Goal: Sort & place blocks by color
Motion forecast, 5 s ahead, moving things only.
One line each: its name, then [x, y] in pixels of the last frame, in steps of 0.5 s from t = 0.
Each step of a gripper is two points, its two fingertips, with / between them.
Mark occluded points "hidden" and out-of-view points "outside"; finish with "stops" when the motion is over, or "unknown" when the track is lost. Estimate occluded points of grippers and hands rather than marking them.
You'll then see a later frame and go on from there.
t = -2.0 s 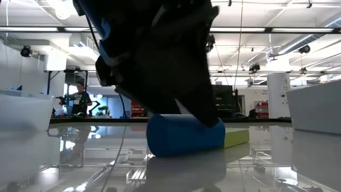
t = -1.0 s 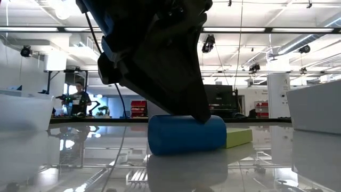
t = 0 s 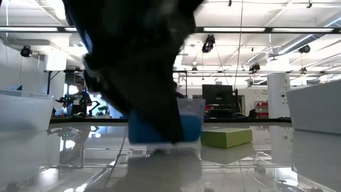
blue cylinder block: [165, 127] [91, 77] hidden hidden hidden hidden hidden hidden hidden hidden hidden
robot's left gripper: [165, 132]/[176, 131] [101, 67]/[107, 61] [16, 43]/[16, 32] outside outside outside outside outside [27, 0]/outside [120, 4]/outside outside
robot's right gripper: outside outside outside outside outside outside outside outside outside [254, 47]/[246, 54] [249, 86]/[219, 93]

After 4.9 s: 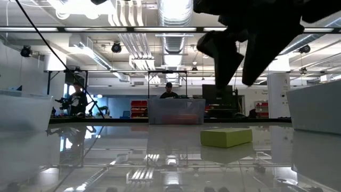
green rectangular block: [226, 138] [226, 138] [225, 137] [225, 124] [243, 79] [268, 30] hidden hidden hidden hidden hidden
robot's right gripper: [243, 77]/[219, 84] [244, 114]/[215, 117] [240, 142]/[214, 142] [233, 138]/[219, 139] [232, 70]/[227, 78] [280, 23]/[276, 33] outside outside outside outside outside

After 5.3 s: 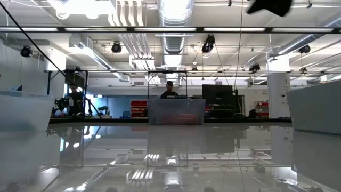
robot's left gripper: outside outside [84, 2]/[84, 2] [77, 12]/[77, 12] [83, 38]/[83, 38] [87, 53]/[87, 53] [88, 62]/[88, 62] [88, 69]/[88, 69] [88, 76]/[88, 76] [88, 80]/[88, 80] [88, 80]/[88, 80]
robot's right gripper: outside/[252, 11] outside/[214, 3] outside/[234, 3] outside/[250, 6] [269, 10]/[266, 18] [267, 21]/[266, 27] [264, 55]/[263, 59] [263, 58]/[263, 62] stops

